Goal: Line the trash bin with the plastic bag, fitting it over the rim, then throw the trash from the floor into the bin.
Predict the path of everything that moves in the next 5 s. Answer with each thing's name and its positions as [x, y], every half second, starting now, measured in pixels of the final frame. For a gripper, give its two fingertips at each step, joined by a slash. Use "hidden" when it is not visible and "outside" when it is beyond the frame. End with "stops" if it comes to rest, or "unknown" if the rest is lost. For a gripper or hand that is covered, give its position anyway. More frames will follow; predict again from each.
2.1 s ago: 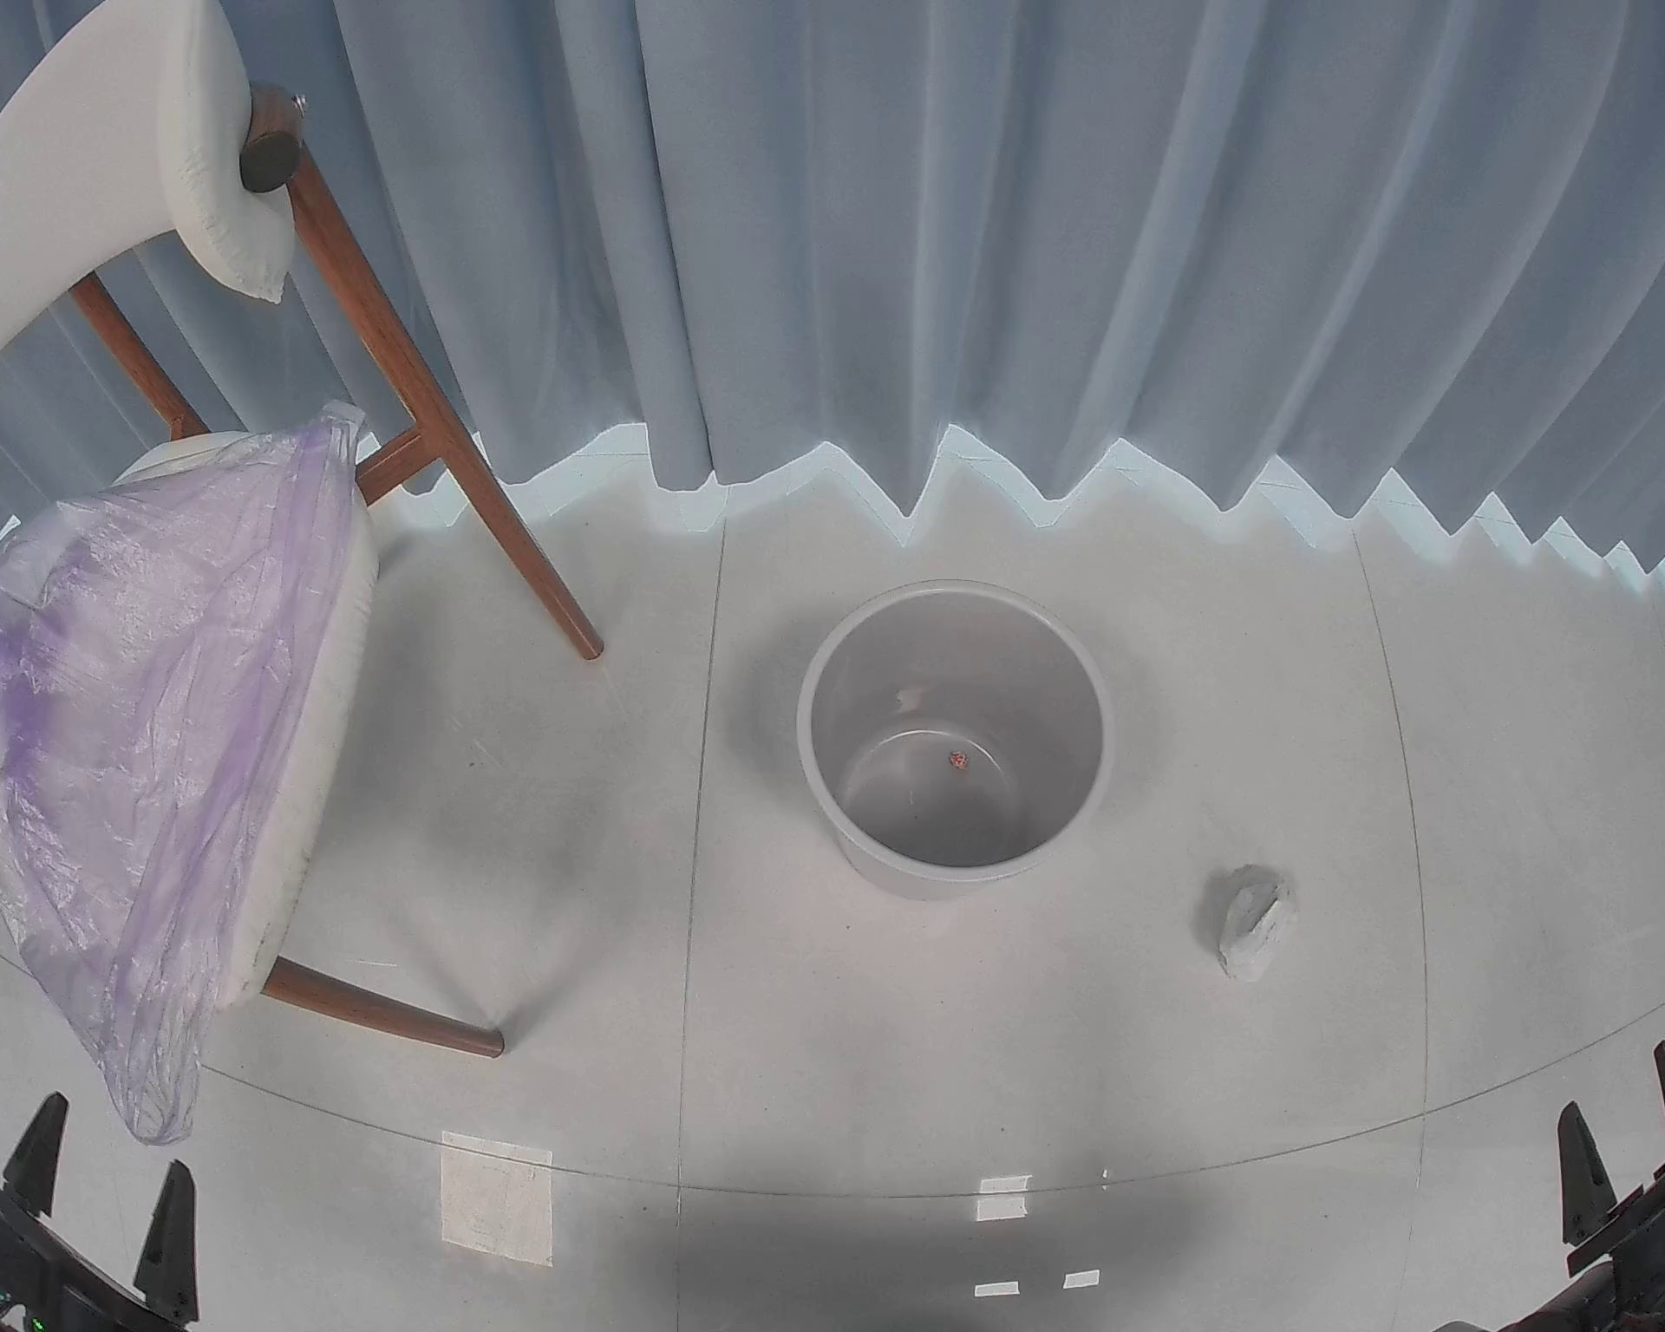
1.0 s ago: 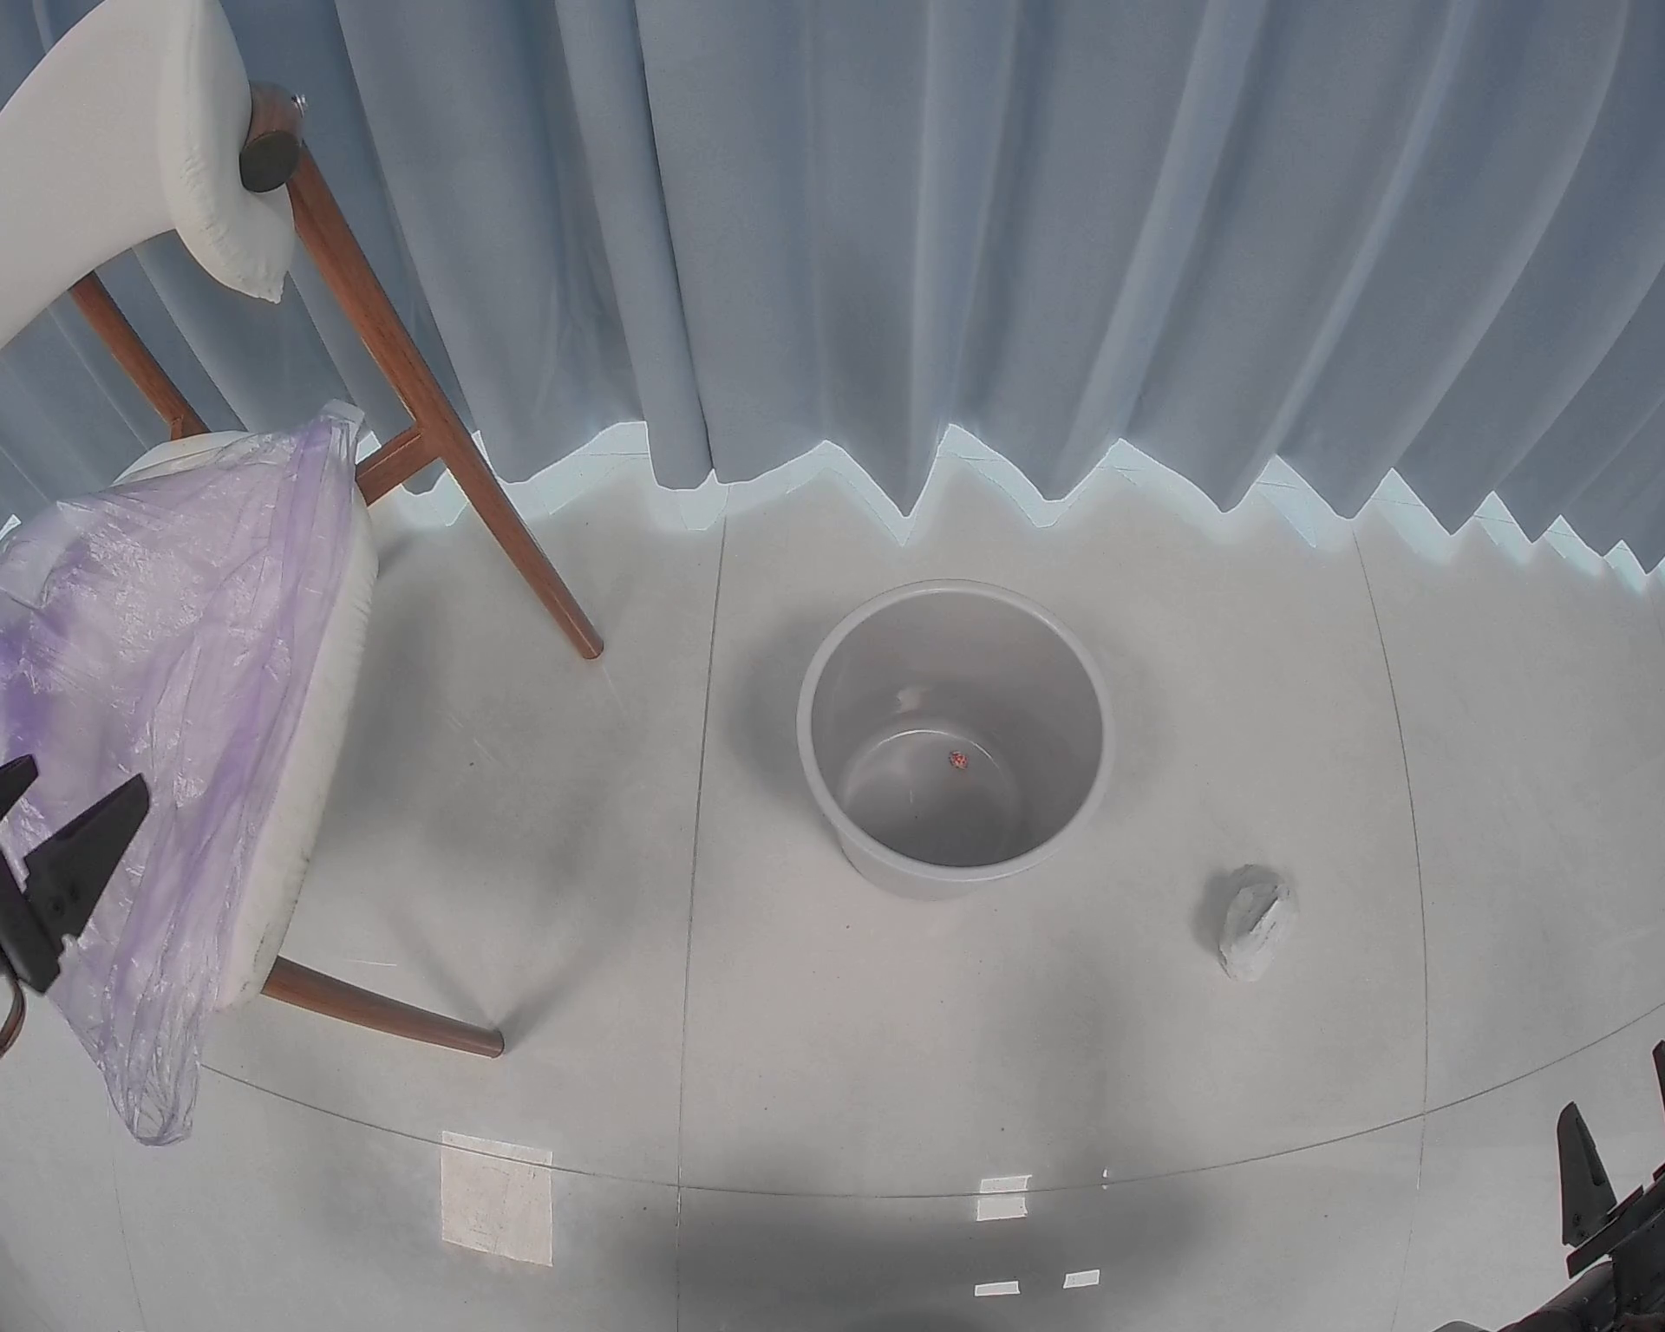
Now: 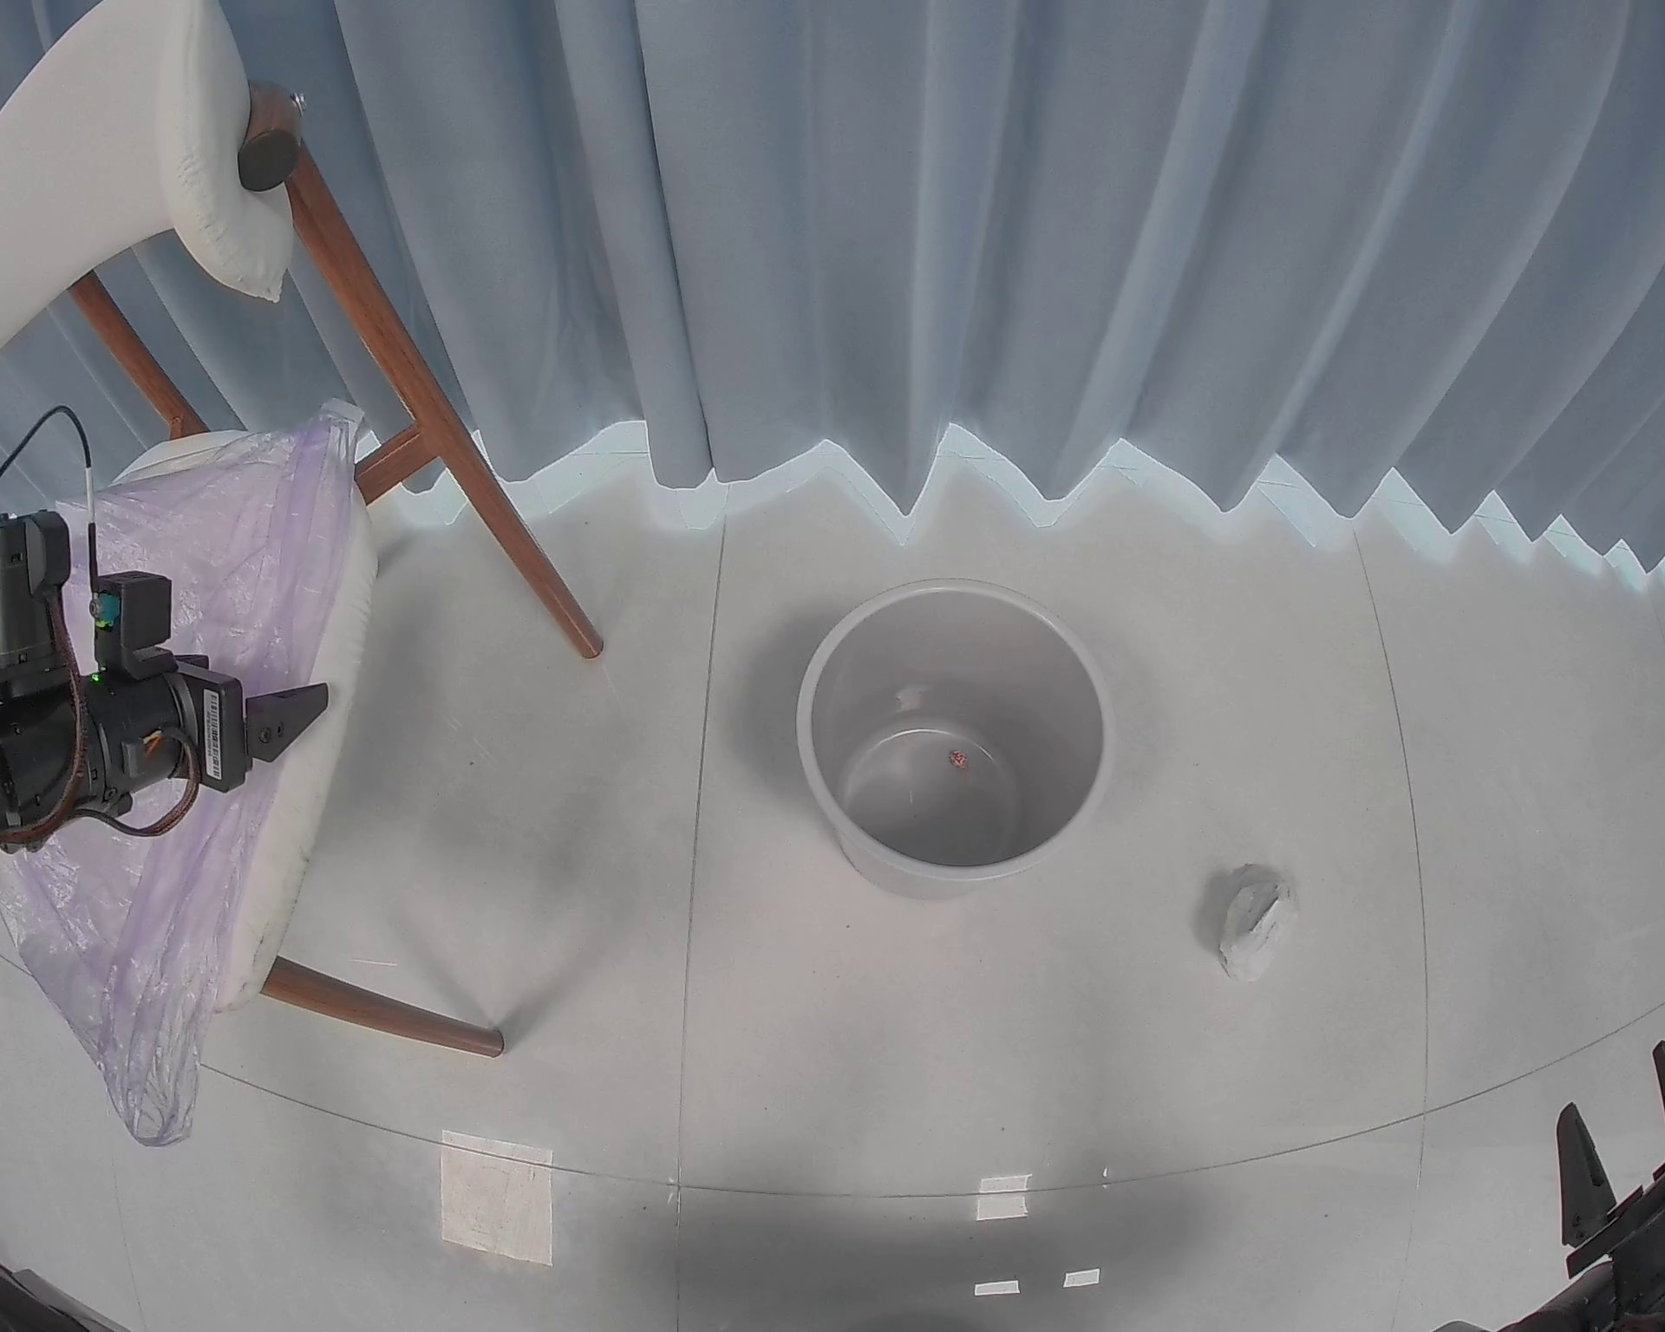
purple plastic bag: [161, 728] [170, 730] [189, 734] [227, 736] [295, 746] [454, 759] [614, 771] [800, 781] [1047, 797] [1082, 843] [1028, 858]
robot's left gripper: [207, 663]/[319, 694] [260, 688]/[268, 690] [271, 653]/[277, 652] [277, 608]/[281, 606] [401, 571]/[406, 570] [631, 404]/[638, 401] [779, 393]/[786, 390] [1060, 477]/[1072, 474] [1105, 568]/[1117, 566] [909, 700]/[916, 701] [805, 708]/[811, 708]

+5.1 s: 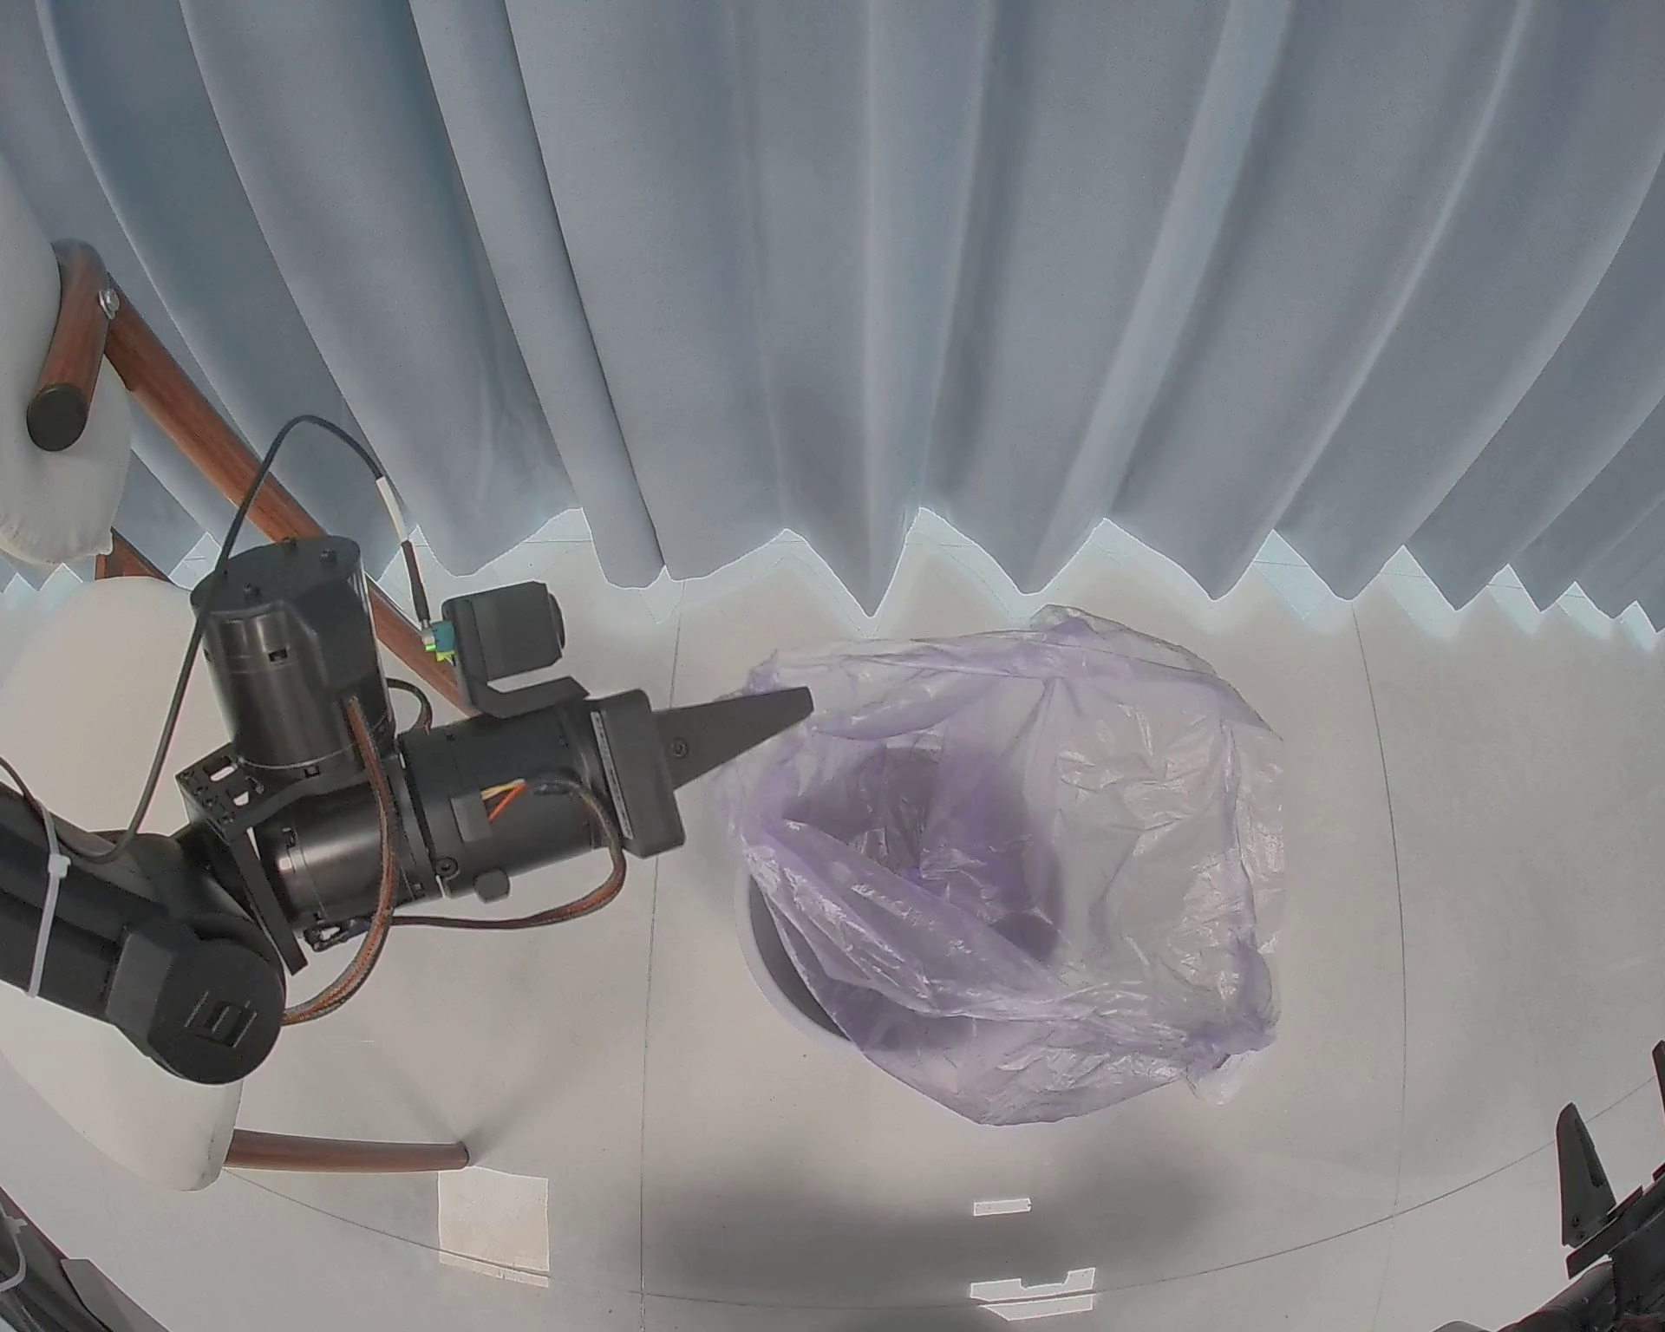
purple plastic bag: [1017, 861] [997, 827] [991, 823] [990, 826] [982, 820] [972, 815] [943, 805] [911, 806] [904, 861] [900, 883] [900, 885]
robot's left gripper: [795, 702]/[801, 702] [756, 558]/[763, 557] [760, 590]/[768, 590] [752, 598]/[759, 598] [745, 582]/[752, 581] [738, 567]/[746, 566] [737, 580]/[745, 579] [732, 610]/[739, 609] [754, 710]/[761, 710] [736, 766]/[743, 766] [732, 748]/[739, 749]
robot's right gripper: [1570, 1111]/[1658, 1055] [1562, 1121]/[1654, 1055] [1609, 1076]/outside [1506, 1007]/[1568, 970] [1266, 1085]/[1346, 1042] [1128, 1187]/[1132, 1183] [1012, 945]/[1017, 942] [933, 846]/[939, 843] [999, 1025]/[1004, 1022] [1142, 963]/[1147, 960] [1087, 921]/[1171, 859]

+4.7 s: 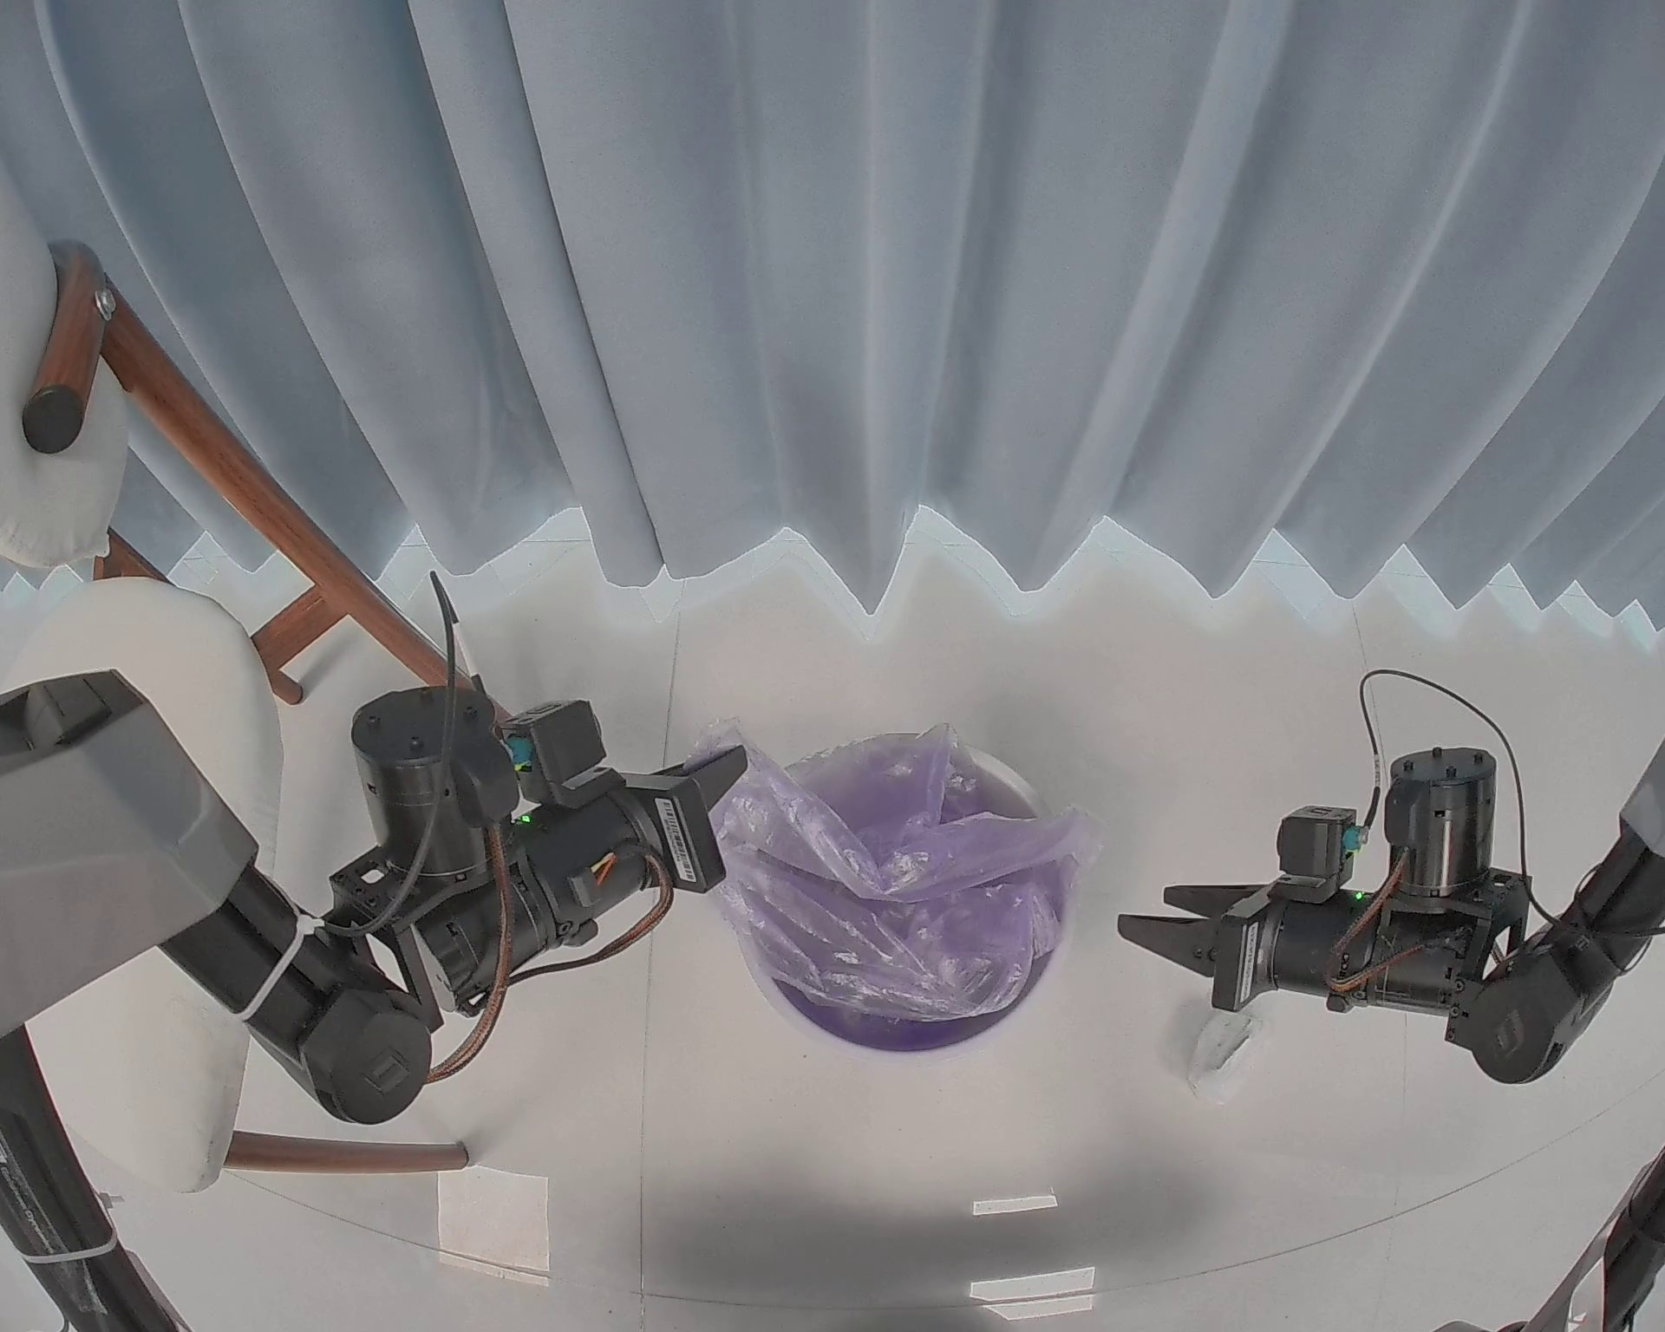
purple plastic bag: [900, 885] [900, 885] [900, 883] [908, 890] [920, 910] [917, 924] [916, 944] [911, 955] stops
robot's left gripper: [732, 757]/[739, 758] [731, 748]/[738, 748] [733, 744]/[740, 744] [728, 737]/[735, 736] [699, 797]/[706, 798] [709, 868]/[717, 870] [713, 931]/[720, 934] [701, 979]/[707, 984] [677, 1010]/[684, 1014] [670, 924]/[677, 927] [633, 956]/[640, 960]
robot's right gripper: [1129, 927]/[1172, 904] [1066, 901]/[1149, 841] [1062, 814]/[1076, 806] [1093, 828]/[1098, 827] [1151, 856]/[1155, 855] [1139, 910]/[1144, 909] [1141, 968]/[1146, 966] [1148, 992]/[1153, 990] [1157, 1016]/[1162, 1014] [1150, 942]/[1155, 940] [1181, 968]/[1187, 966]

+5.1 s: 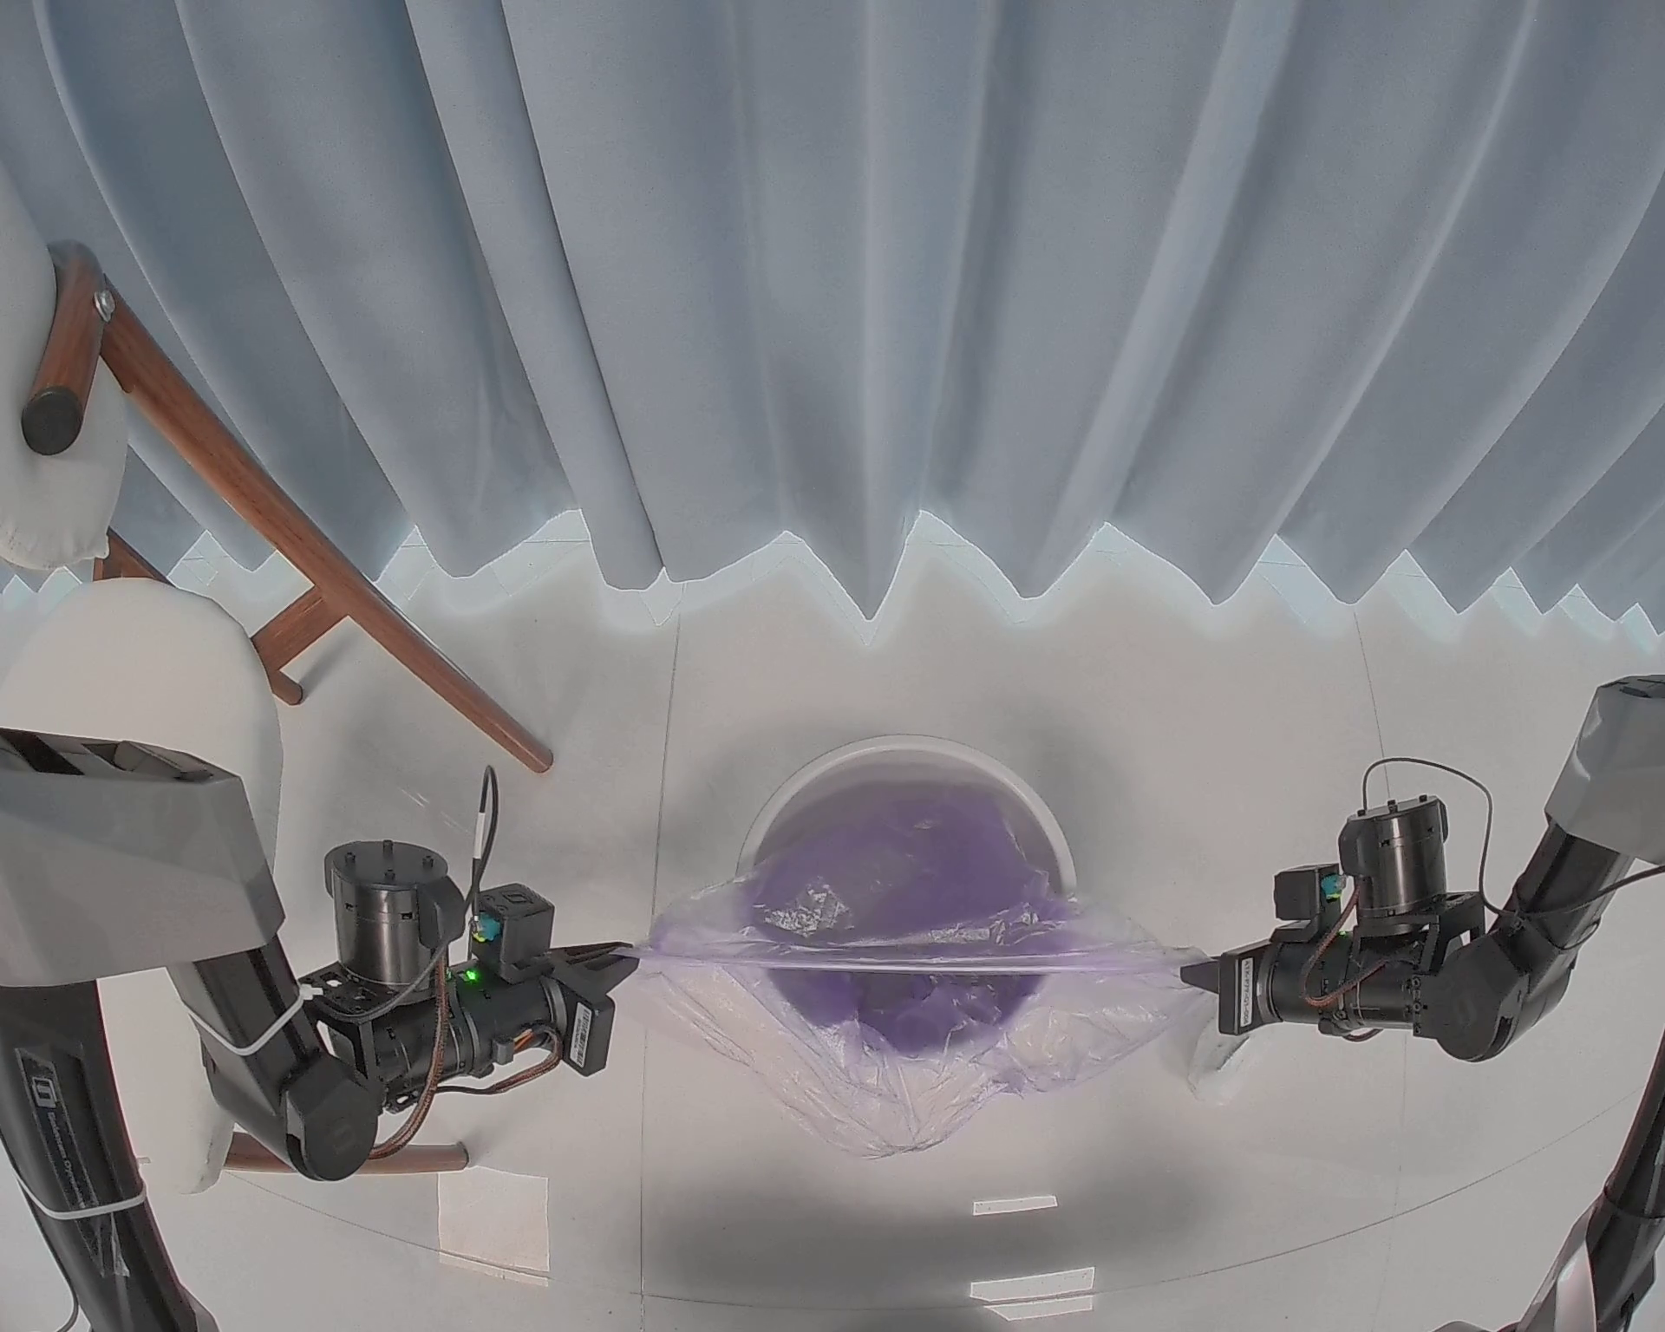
purple plastic bag: [905, 968] [912, 950] [903, 952] [903, 930] [912, 898] [920, 901] [925, 918] [930, 925] [936, 926] [934, 928] [934, 947]
robot's left gripper: [628, 953]/[634, 958] [652, 904]/[658, 908] [637, 922]/[643, 926] [644, 830]/[651, 834] [674, 754]/[680, 756] [698, 747]/[704, 748] [653, 799]/[698, 806] [572, 852]/[680, 869] [643, 897]/[745, 886] [793, 869]/[886, 801] [847, 866]/[945, 802]
robot's right gripper: [1189, 976]/[1194, 975] [1168, 915]/[1173, 913] [1148, 962]/[1154, 960] [1146, 884]/[1151, 883] [1124, 774]/[1129, 773] [1120, 744]/[1124, 745] [1148, 803]/[1184, 809] [1164, 812]/[1235, 820] [1203, 821]/[1270, 839] [1159, 843]/[1231, 854] [1151, 856]/[1225, 865]

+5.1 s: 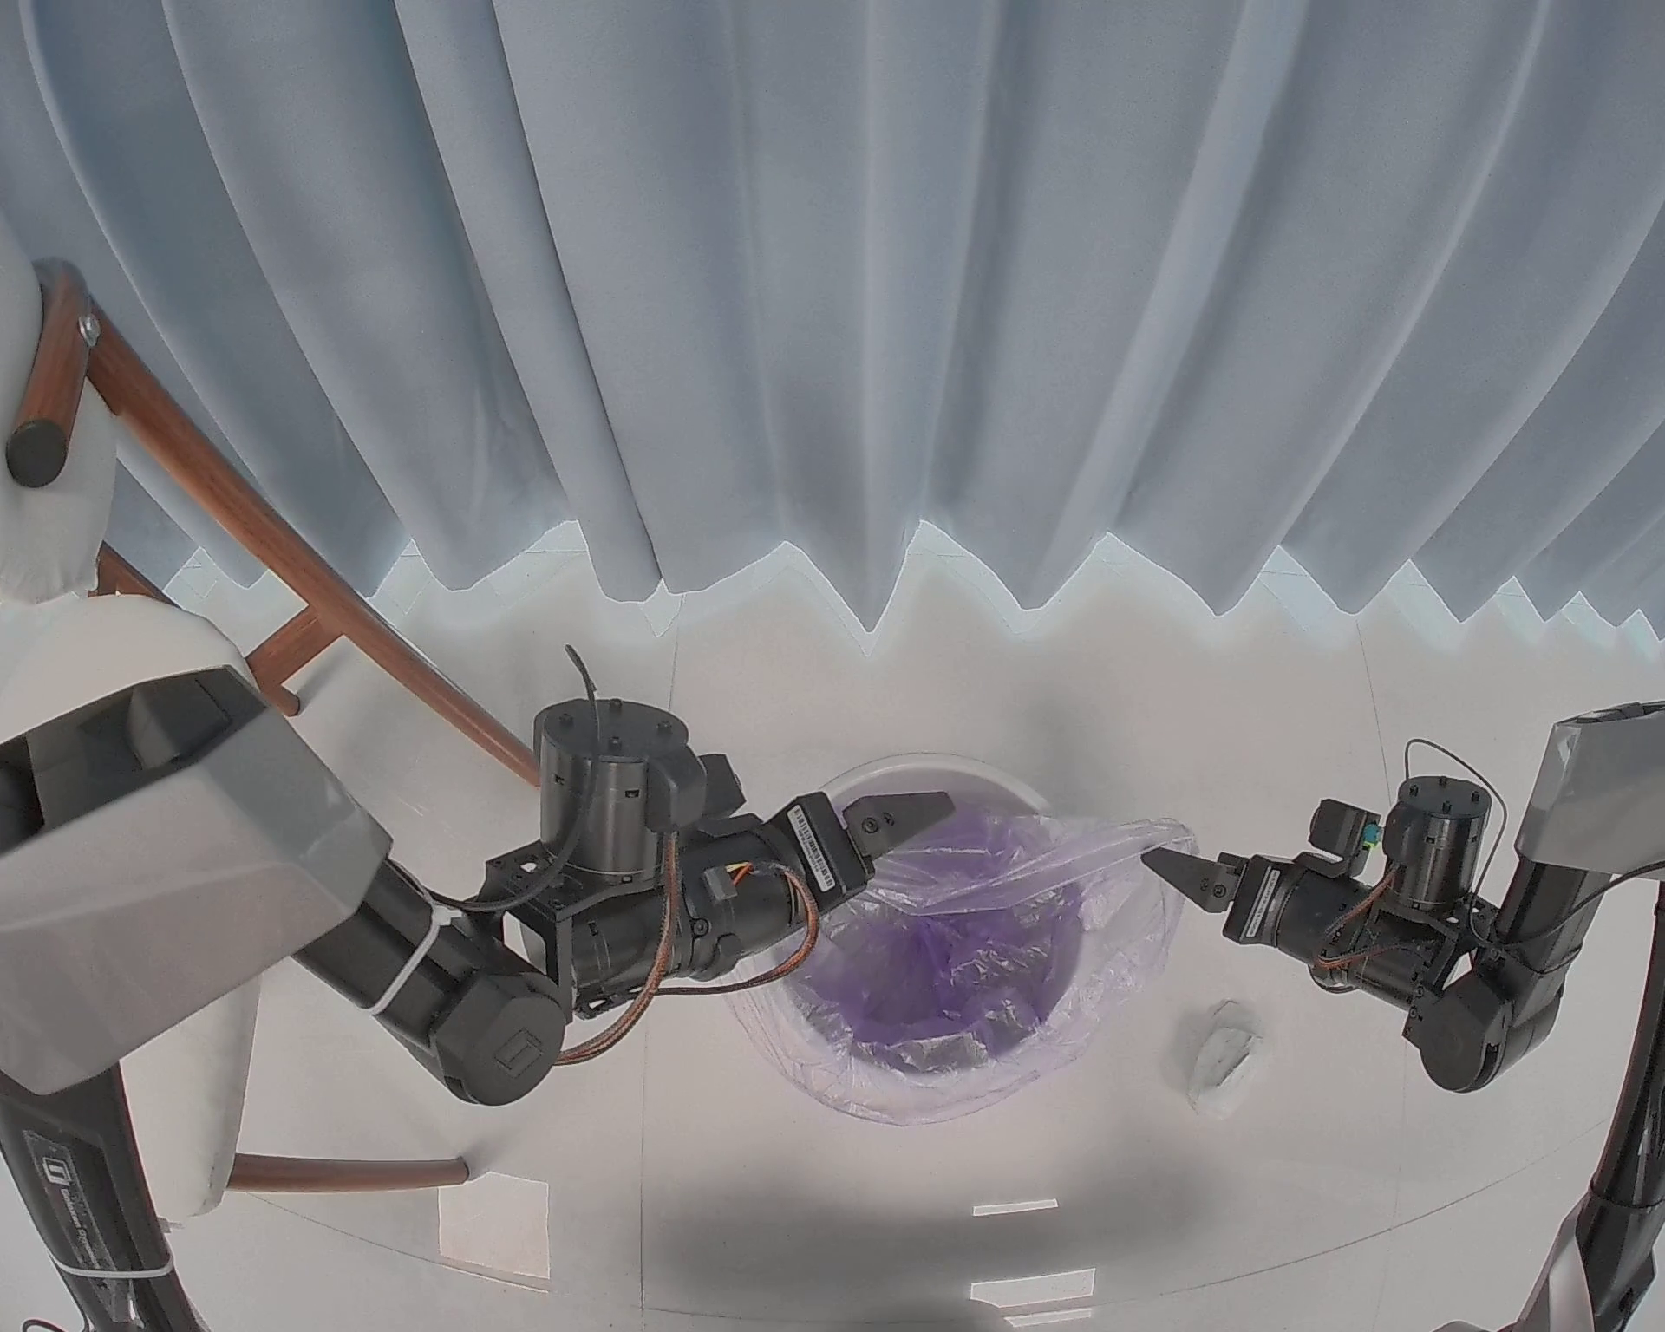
purple plastic bag: [934, 952] [937, 989] [937, 989] [937, 989] [935, 973] [926, 944] stops
robot's left gripper: [845, 873]/[945, 806] [846, 858]/[951, 791] [845, 964]/[950, 894] [874, 907]/[918, 861] [912, 784]/[916, 779] [897, 722]/[901, 717] [849, 734]/[931, 639] [830, 798]/[954, 732] [806, 795]/[948, 794] [821, 818]/[961, 824] [838, 860]/[971, 883]
robot's right gripper: [1151, 859]/[1225, 867] [1153, 867]/[1228, 876] [1153, 869]/[1229, 879] [1158, 855]/[1231, 863] [1166, 867]/[1240, 872] [1165, 850]/[1241, 849] [1158, 876]/[1239, 856] [1134, 885]/[1204, 830] [1124, 845]/[1197, 783] [1065, 837]/[1131, 774] [1108, 765]/[1112, 763]

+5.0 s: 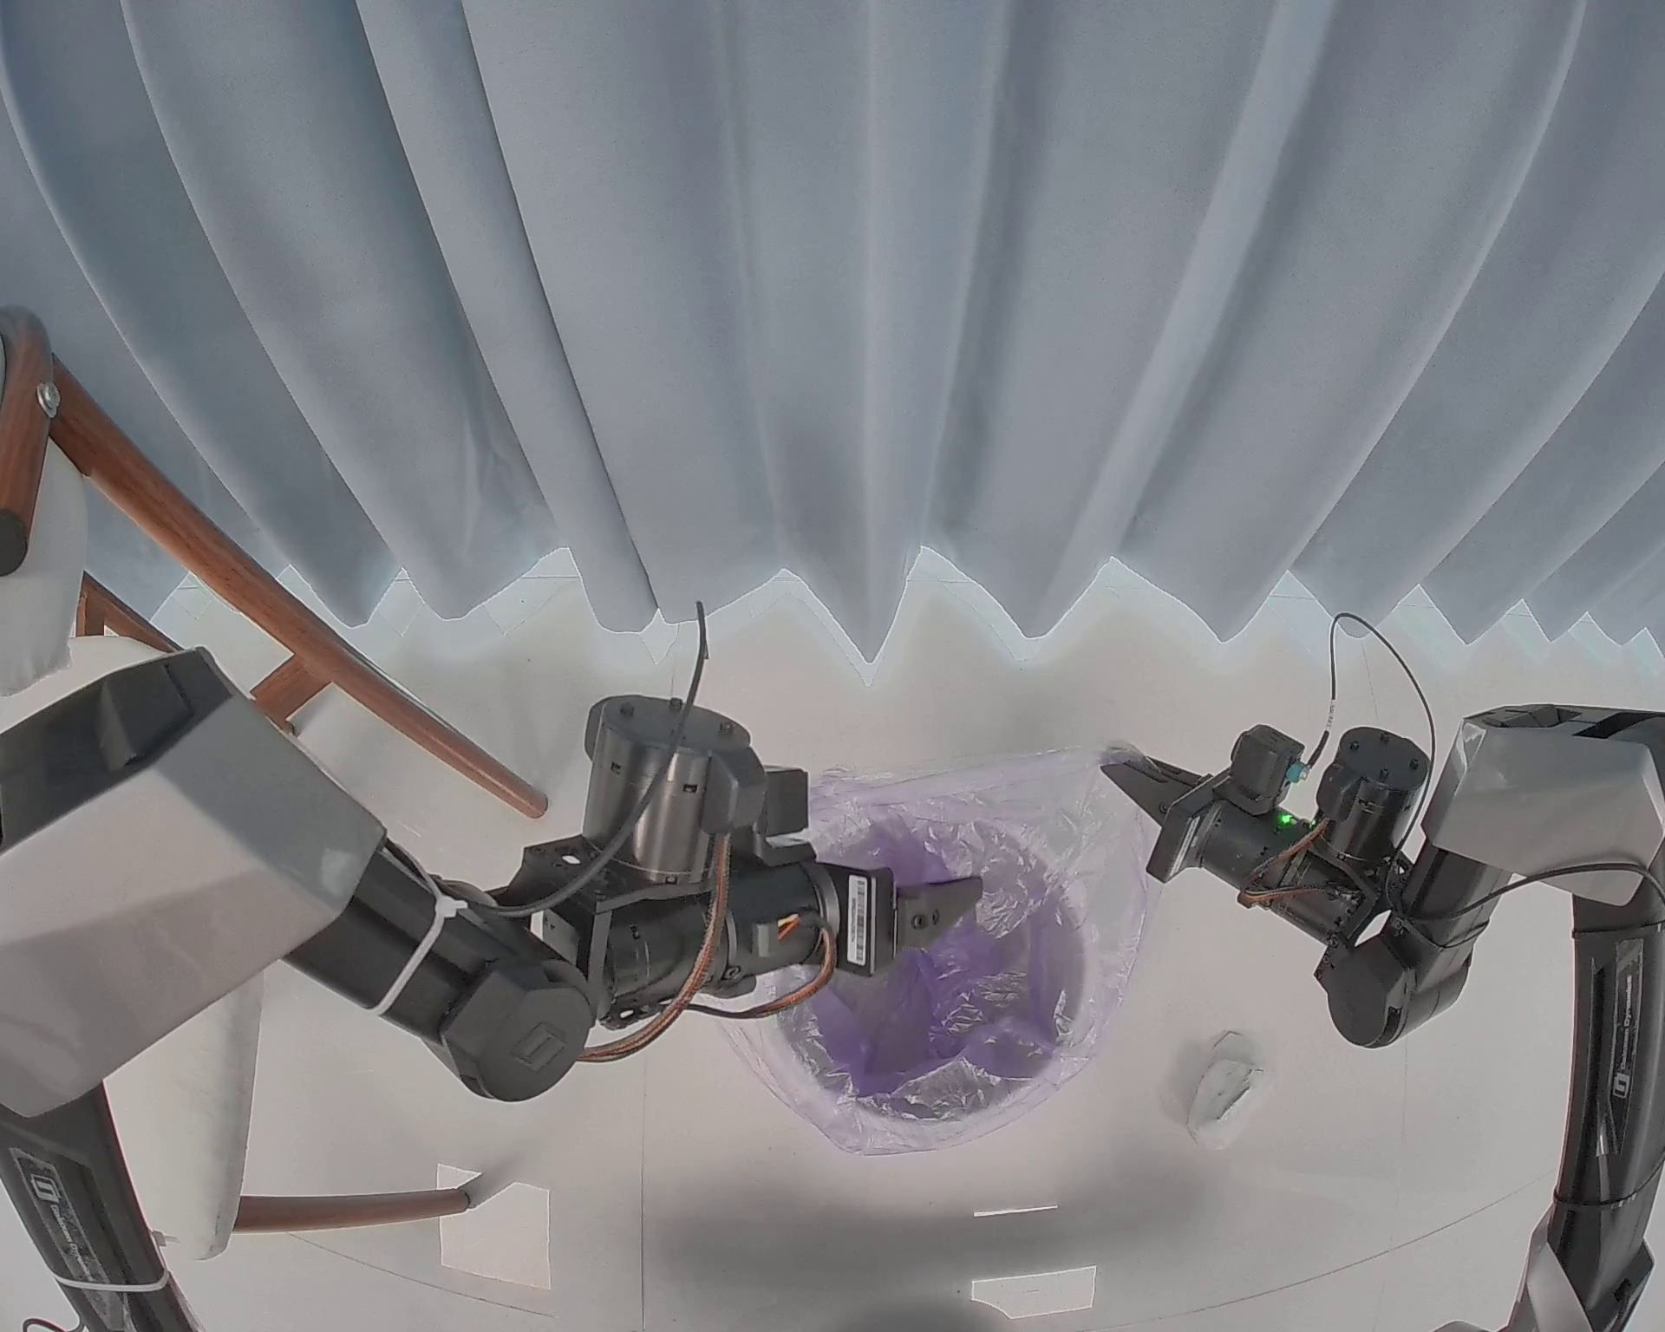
purple plastic bag: [926, 947] [926, 944] [926, 950] [926, 949] [924, 944] [924, 937] [923, 954] [921, 980] stops
robot's left gripper: [838, 860]/[971, 883] [749, 795]/[879, 822] [703, 825]/[829, 893] [694, 782]/[805, 850] [745, 791]/[774, 806] [779, 787]/[785, 787] [770, 813]/[775, 811] [752, 851]/[757, 848] [707, 855]/[741, 833] [652, 892]/[734, 832] [633, 949]/[725, 905]
robot's right gripper: [1108, 765]/[1112, 763] [1112, 758]/[1116, 756] [1110, 772]/[1115, 770] [1110, 768]/[1115, 766] [1109, 763]/[1114, 761] [1104, 758]/[1109, 758] [1107, 772]/[1111, 774] [1112, 835]/[1116, 837] [1093, 853]/[1146, 872] [1136, 889]/[1199, 920] [1145, 918]/[1211, 949]

